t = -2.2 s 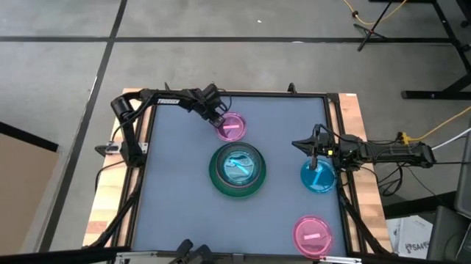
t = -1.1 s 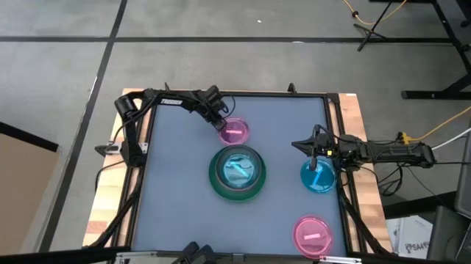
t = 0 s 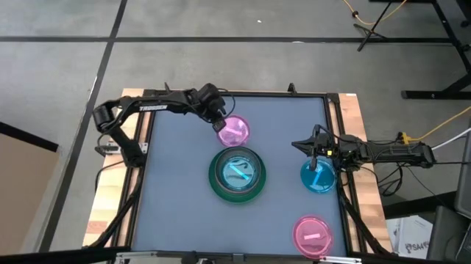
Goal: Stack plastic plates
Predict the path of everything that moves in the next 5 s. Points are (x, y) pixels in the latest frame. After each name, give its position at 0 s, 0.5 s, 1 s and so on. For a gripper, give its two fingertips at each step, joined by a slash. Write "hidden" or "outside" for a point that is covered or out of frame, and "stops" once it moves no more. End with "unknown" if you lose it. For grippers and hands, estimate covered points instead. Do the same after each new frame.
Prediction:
translucent pink plate: (233, 131) (234, 137) (236, 148) (237, 159) (238, 167) (238, 169) stops
robot's left gripper: (224, 118)/(224, 118) (221, 114)/(221, 114) (227, 132)/(227, 132) (231, 147)/(231, 147) (230, 152)/(230, 152) (232, 155)/(233, 155) (230, 154)/(232, 157) (231, 165)/(231, 169) (236, 183)/(236, 188) (233, 185)/(232, 190) (233, 185)/(232, 190)
robot's right gripper: (292, 144)/(292, 144) (292, 144)/(292, 144) (292, 144)/(292, 144) (292, 144)/(292, 144) (292, 144)/(292, 144) (292, 143)/(292, 143) (292, 144)/(292, 142) (293, 153)/(292, 147) (289, 161)/(289, 157) (290, 172)/(292, 167) (297, 184)/(301, 180)

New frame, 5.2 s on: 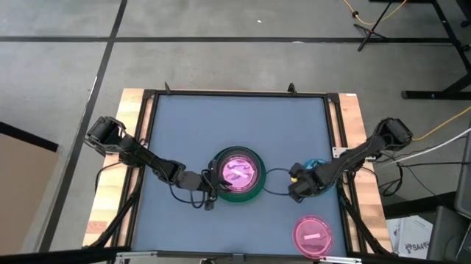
translucent blue plate: (319, 176) (319, 176) (318, 174) (314, 168) (299, 164) (272, 160) (246, 165) (238, 169) stops
robot's left gripper: (233, 185)/(232, 190) (233, 185)/(232, 190) (232, 185)/(232, 190) (233, 185)/(232, 190) (233, 185)/(232, 190) (231, 187)/(231, 192) (212, 191)/(211, 196) (207, 191)/(206, 196) stops
robot's right gripper: (299, 185)/(302, 181) (300, 181)/(304, 177) (299, 180)/(302, 176) (303, 177)/(304, 177) (296, 176)/(296, 176) (275, 174)/(275, 174) (254, 181)/(254, 181) (247, 183)/(247, 183) (247, 185)/(247, 185) (248, 185)/(247, 184) (249, 188)/(248, 182)

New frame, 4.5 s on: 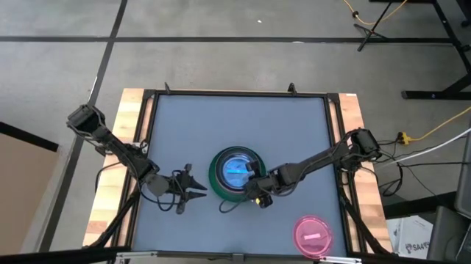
robot's right gripper: (248, 185)/(247, 184) (249, 188)/(248, 182) (276, 213)/(275, 207) (296, 217)/(297, 211) (314, 212)/(315, 208) (315, 215)/(317, 211) (313, 215)/(314, 211) (312, 217)/(313, 213) (312, 217)/(313, 213) (311, 218)/(312, 214) (309, 220)/(311, 216)

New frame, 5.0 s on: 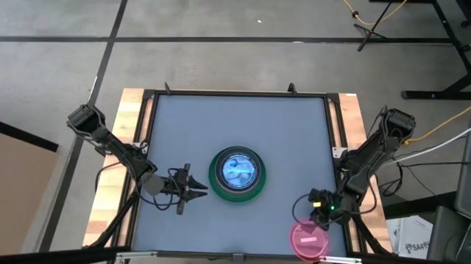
translucent pink plate: (309, 240) (309, 240) (305, 239) (292, 244) (270, 226) (244, 173) (241, 170) stops
robot's left gripper: (208, 189)/(208, 194) (208, 189)/(208, 194) (209, 191)/(208, 196) (209, 191)/(208, 195) (209, 190)/(208, 194) (209, 188)/(209, 193) (209, 187)/(209, 192) (209, 188)/(209, 193) (209, 190)/(208, 195) (213, 172)/(211, 177) (204, 147)/(204, 148)
robot's right gripper: (309, 220)/(311, 216) (308, 221)/(309, 219) (306, 220)/(306, 220) (294, 224)/(294, 224) (272, 205)/(272, 205) (254, 158)/(254, 158) (250, 158)/(250, 158) (247, 157)/(247, 156) (245, 156)/(247, 154) (257, 141)/(258, 137) (278, 135)/(278, 134)

